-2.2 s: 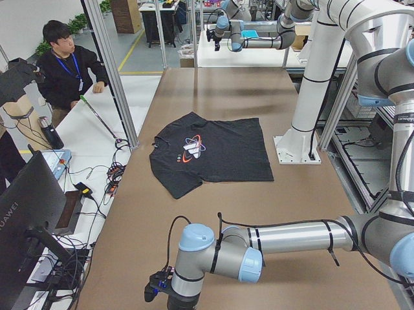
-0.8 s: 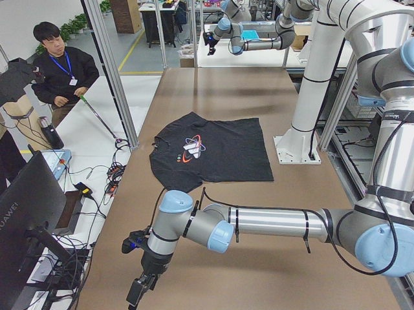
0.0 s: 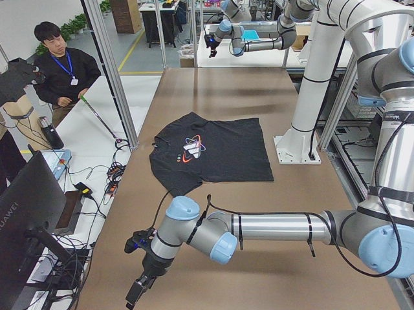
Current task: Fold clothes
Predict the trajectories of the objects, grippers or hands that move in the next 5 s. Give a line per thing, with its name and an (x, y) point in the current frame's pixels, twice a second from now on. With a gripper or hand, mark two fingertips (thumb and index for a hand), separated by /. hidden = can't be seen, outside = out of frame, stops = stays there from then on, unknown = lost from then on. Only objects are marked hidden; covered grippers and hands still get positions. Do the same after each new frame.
left gripper: (129, 309)/(127, 300) (140, 264)/(138, 257) (151, 228)/(149, 223) (162, 212)/(162, 207) (170, 202)/(169, 198) (171, 201)/(171, 198) (172, 195)/(172, 192) (172, 184)/(172, 181) (173, 172)/(172, 170) (177, 162)/(176, 160) (183, 153)/(183, 151)
right gripper: (209, 57)/(213, 57) (202, 72)/(207, 71) (197, 85)/(202, 83) (197, 95)/(201, 93) (197, 101)/(201, 99) stops

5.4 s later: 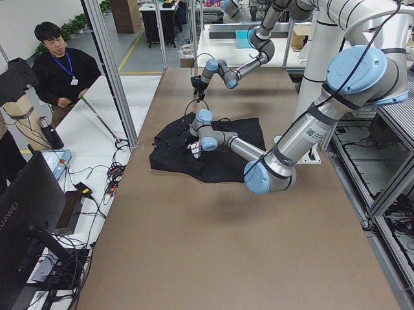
left gripper: (188, 145)/(188, 143) (190, 144)/(190, 142) (193, 143)/(193, 141) (195, 142)/(195, 140) (195, 143)/(195, 140) (195, 143)/(195, 140) (195, 143)/(195, 140) (192, 147)/(192, 143) (185, 157)/(184, 154) stops
right gripper: (197, 103)/(202, 100) (194, 105)/(199, 102) (191, 107)/(196, 105) (189, 109)/(193, 107) (189, 112)/(193, 110) (189, 115)/(193, 113) (189, 113)/(191, 113) (187, 113)/(189, 113) (182, 116)/(183, 116) (185, 126)/(186, 126) (190, 130)/(192, 130)

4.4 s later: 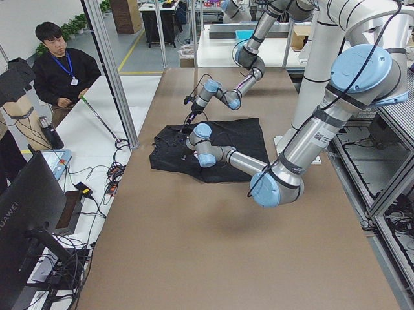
left gripper: (184, 160)/(183, 157) (184, 160)/(183, 157) (186, 159)/(185, 156) (191, 159)/(190, 155) (215, 167)/(215, 163) (237, 174)/(236, 170) (258, 180)/(257, 177) (274, 185)/(273, 182) stops
right gripper: (184, 126)/(186, 126) (190, 129)/(191, 129) (194, 127)/(196, 127) (200, 123)/(203, 123) (220, 122)/(223, 120) (231, 118)/(234, 117) (242, 115)/(245, 114) (249, 112)/(252, 111) stops

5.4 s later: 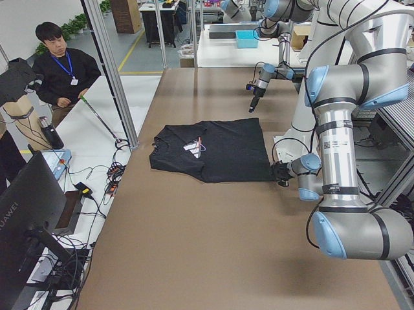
left gripper: (274, 183)/(273, 180) (273, 183)/(272, 180) (272, 182)/(272, 180) (271, 182)/(271, 179) (271, 181)/(271, 179) (270, 180)/(270, 179) (270, 180)/(270, 179) (270, 180)/(270, 179) (270, 180)/(270, 179) (264, 173)/(264, 171) (254, 160)/(254, 159)
right gripper: (249, 112)/(252, 111) (249, 113)/(252, 111) (249, 113)/(252, 112) (249, 113)/(252, 112) (249, 113)/(252, 112) (250, 114)/(253, 113) (253, 117)/(256, 116) (255, 118)/(257, 117) (257, 118)/(258, 118) (253, 114)/(255, 114) (246, 108)/(248, 108)
hand on the right: (81, 93)/(79, 98) (81, 93)/(79, 98) (81, 93)/(79, 98) (81, 93)/(79, 98) (81, 93)/(79, 98) (81, 93)/(79, 98) (81, 93)/(79, 98) (81, 92)/(79, 97) (81, 91)/(80, 95) (77, 77)/(74, 80) (70, 55)/(65, 56)

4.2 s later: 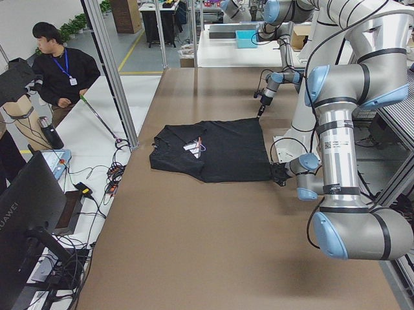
black T-shirt: (212, 150) (209, 149) (207, 147) (204, 145) (217, 140) (226, 142) (233, 148) (232, 149) (227, 147) (225, 149) (224, 151)
left gripper: (270, 180)/(270, 179) (260, 168)/(260, 166) (250, 155)/(249, 154) (245, 142)/(245, 141) (269, 142)/(268, 141) (274, 144)/(273, 143) (271, 147)/(269, 146) (249, 148)/(247, 148) (223, 147)/(222, 146) (212, 158)/(210, 157) (200, 168)/(199, 167)
right gripper: (257, 118)/(259, 118) (251, 112)/(252, 112) (244, 106)/(245, 106) (238, 102)/(239, 102) (262, 99)/(263, 99) (268, 99)/(270, 99) (266, 101)/(268, 101) (251, 104)/(253, 104) (237, 103)/(238, 103) (227, 109)/(229, 109) (218, 115)/(219, 115)
hand on the right: (82, 91)/(80, 95) (74, 68)/(71, 70) (67, 46)/(61, 46) (68, 42)/(62, 43) (66, 42)/(60, 43) (65, 42)/(58, 43) (64, 42)/(57, 43) (70, 65)/(67, 67) (80, 90)/(78, 94) stops

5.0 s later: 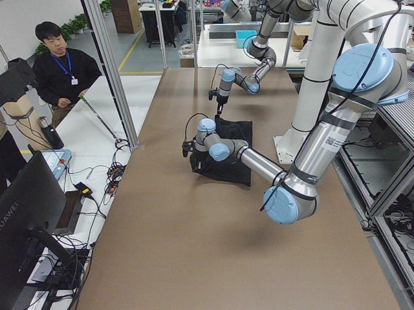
black T-shirt: (224, 151) (223, 151) (223, 152) (223, 152) (223, 152) (223, 152) (223, 152) (220, 152) (211, 154) (202, 156) (196, 158)
left gripper: (199, 169)/(198, 168) (204, 180)/(204, 177) (209, 190)/(210, 187) (221, 193)/(222, 189) (238, 190)/(239, 186) (244, 189)/(244, 185) (244, 187)/(245, 185) (235, 184)/(235, 183) (204, 179)/(204, 178) (173, 174)/(173, 172) (152, 170)/(151, 167)

